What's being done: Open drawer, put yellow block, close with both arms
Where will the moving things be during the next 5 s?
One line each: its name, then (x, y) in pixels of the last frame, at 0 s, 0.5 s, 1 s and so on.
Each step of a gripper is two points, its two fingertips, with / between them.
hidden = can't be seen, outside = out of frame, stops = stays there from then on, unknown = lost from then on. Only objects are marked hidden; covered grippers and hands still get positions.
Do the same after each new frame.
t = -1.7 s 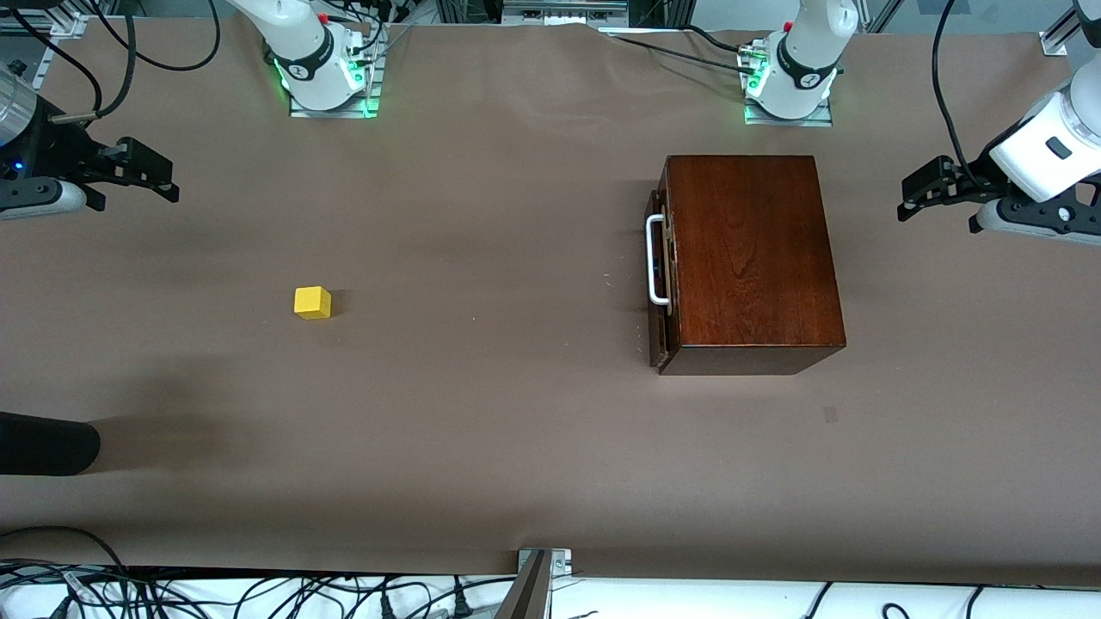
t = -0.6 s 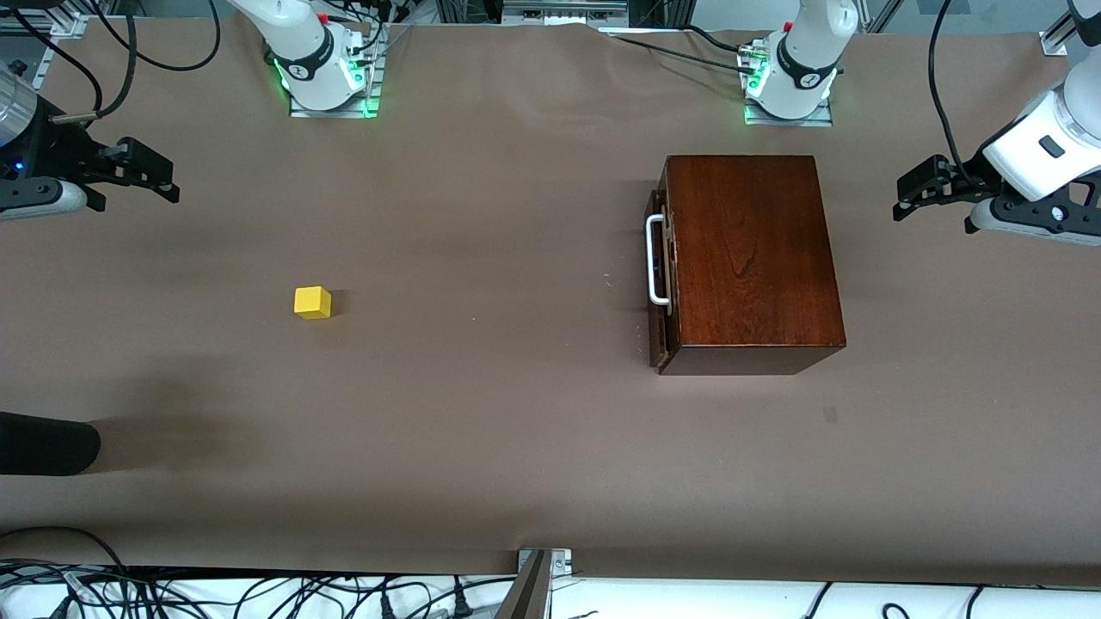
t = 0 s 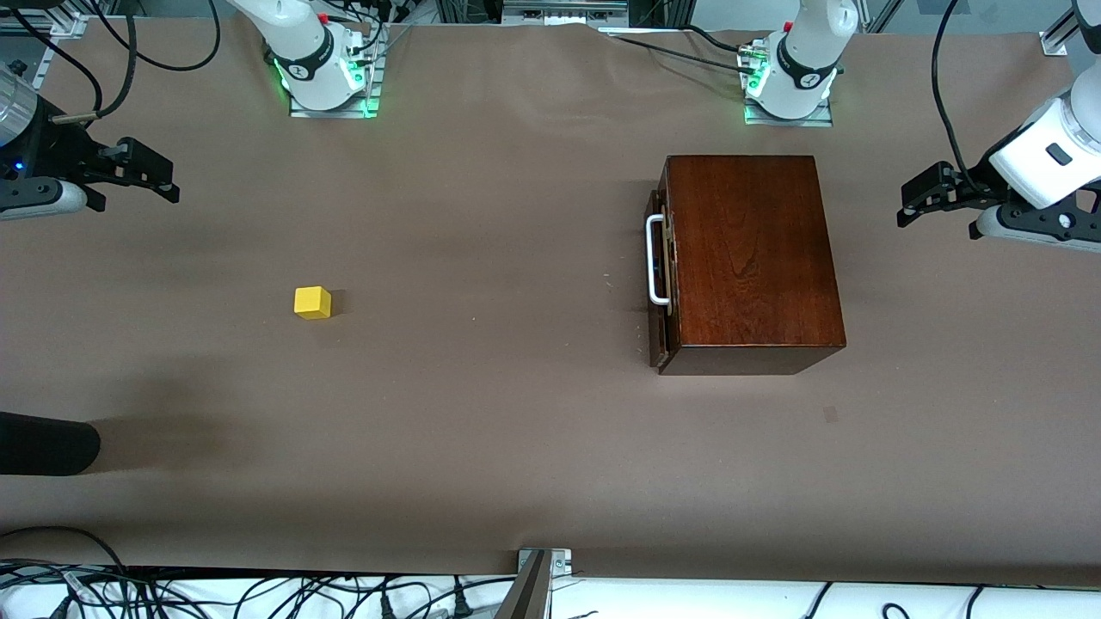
robot's left gripper: (905, 215)/(974, 226) (904, 215)/(972, 226) (903, 215)/(972, 226) (877, 204)/(944, 219) (751, 205)/(814, 215) (652, 229)/(710, 228) (619, 237)/(671, 233) (619, 243)/(669, 239) (612, 247)/(660, 241) (608, 255)/(655, 249) (591, 259)/(638, 254)
robot's right gripper: (106, 205)/(174, 197) (106, 205)/(174, 197) (106, 205)/(174, 197) (106, 205)/(174, 197) (106, 205)/(174, 197) (106, 205)/(174, 197) (106, 205)/(174, 197) (114, 205)/(182, 196) (119, 211)/(186, 201) (131, 227)/(196, 218) (170, 263)/(230, 254)

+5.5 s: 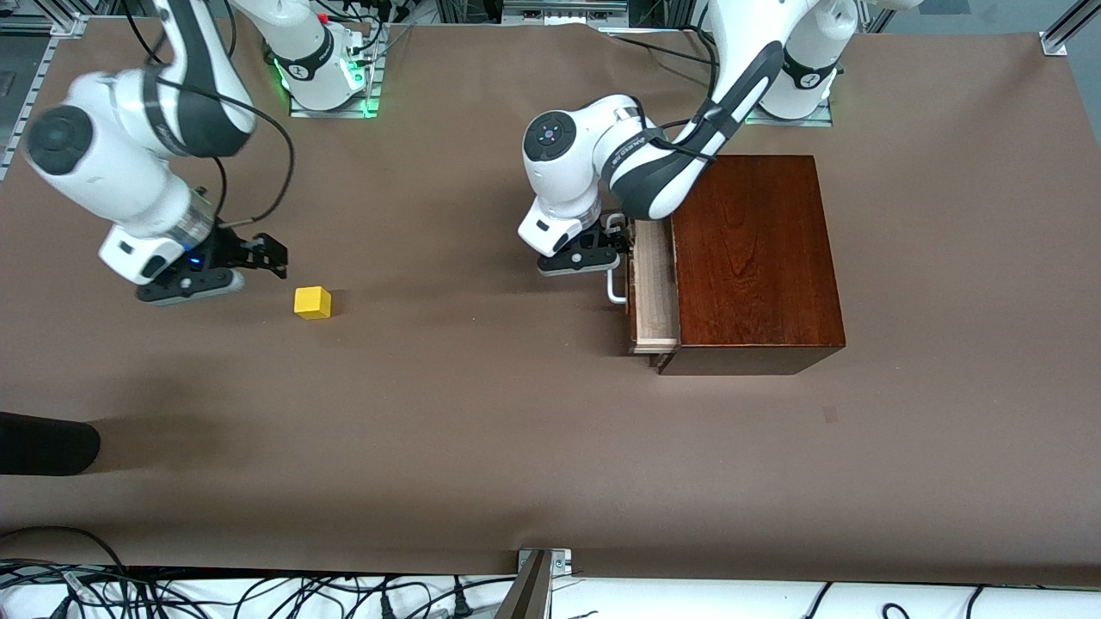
yellow block: (311, 303) (311, 303) (311, 303) (311, 303) (309, 308) (316, 314) (383, 296) (519, 250) (622, 212) (650, 207) (654, 215)
robot's left gripper: (562, 260)/(609, 254) (554, 261)/(600, 255) (555, 258)/(601, 253) (556, 245)/(604, 237) (636, 241)/(697, 235) (794, 256)/(861, 256) (918, 253)/(988, 262) (912, 225)/(982, 234) stops
robot's right gripper: (227, 285)/(281, 275) (259, 303)/(308, 294) (276, 310)/(321, 302) (283, 304)/(327, 297) (295, 307)/(320, 303) (294, 316)/(321, 310) (346, 304)/(376, 290) (512, 253)/(535, 230) (614, 224)/(626, 199) (637, 226)/(641, 201) (646, 235)/(647, 211)

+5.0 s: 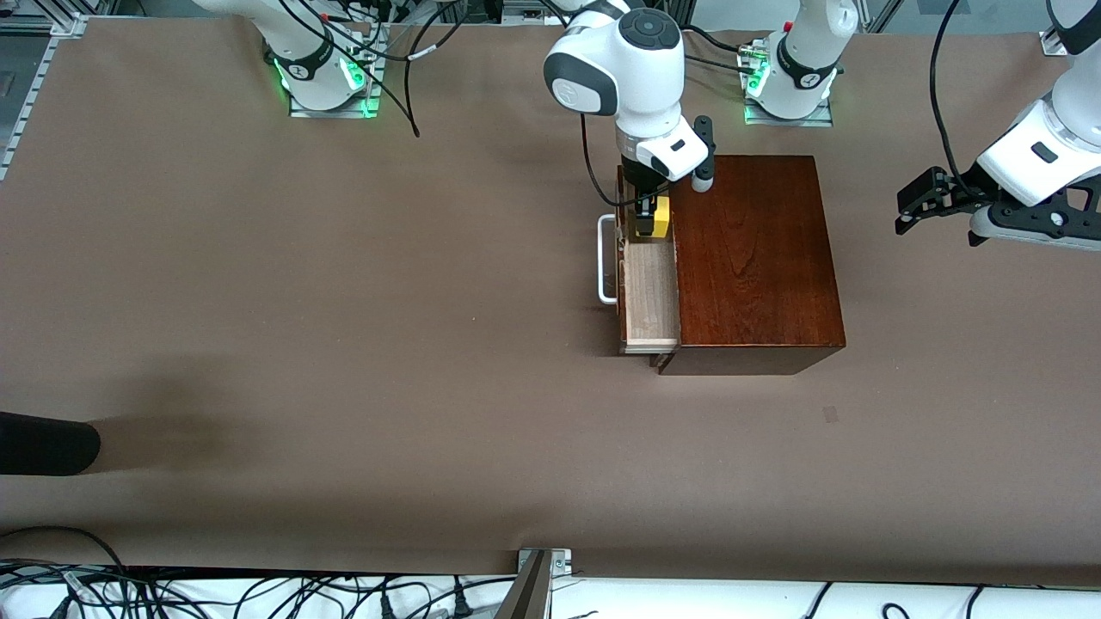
yellow block: (654, 215) (652, 225) (649, 232) (646, 238) stops
robot's left gripper: (905, 224)/(974, 234) (904, 223)/(974, 234) (904, 223)/(974, 234) (904, 223)/(974, 234) (904, 223)/(974, 234) (903, 219)/(972, 230) (889, 191)/(947, 226) (814, 137)/(835, 194) (698, 175)/(704, 233) (623, 208)/(621, 262) (584, 225)/(575, 272)
robot's right gripper: (646, 235)/(647, 211) (646, 244)/(645, 222) (642, 250)/(641, 228) (640, 254)/(639, 232) (641, 265)/(640, 227) (637, 260)/(640, 220) (570, 281)/(591, 233) (386, 316)/(441, 263) (213, 243)/(281, 200) (161, 223)/(229, 198) (153, 208)/(221, 189)

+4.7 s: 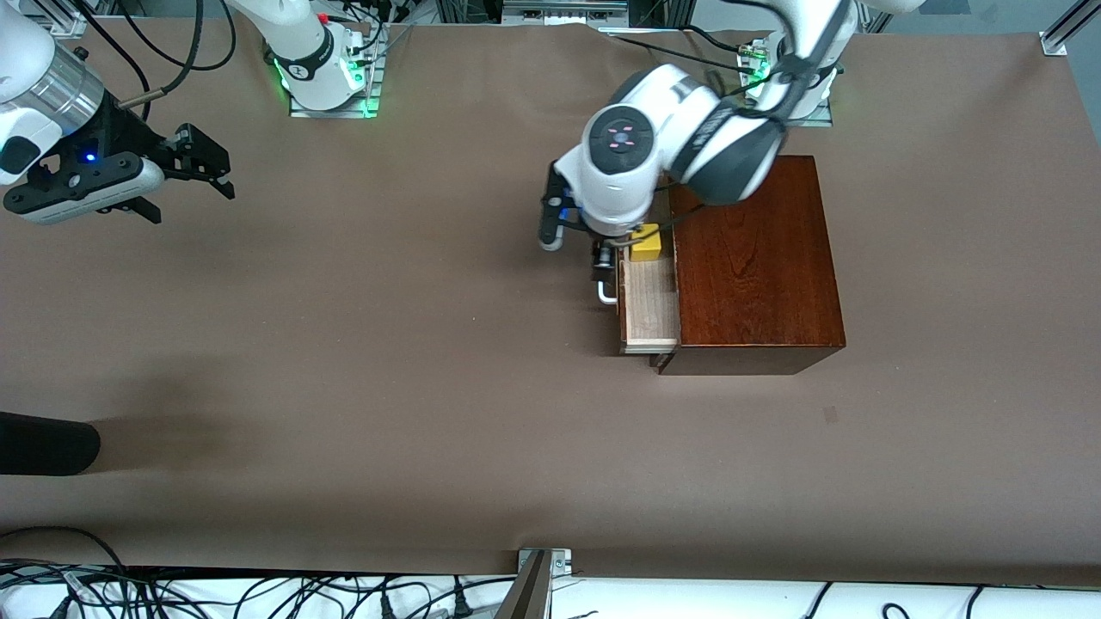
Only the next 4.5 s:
wooden drawer with white handle: (647, 260) (647, 260) (652, 260) (686, 260) (691, 260) stops
robot's left gripper: (610, 220)/(603, 270) (585, 226)/(575, 272) (602, 227)/(593, 272) (643, 232)/(638, 279) (652, 230)/(648, 278) (674, 214)/(672, 267) (794, 233)/(812, 294) (883, 261)/(926, 317) (899, 257)/(968, 283) (908, 235)/(980, 240)
robot's right gripper: (160, 217)/(228, 195) (140, 206)/(211, 187) (133, 205)/(204, 187) (132, 201)/(202, 184) (124, 201)/(195, 185) (124, 201)/(195, 185) (122, 198)/(192, 183) stops

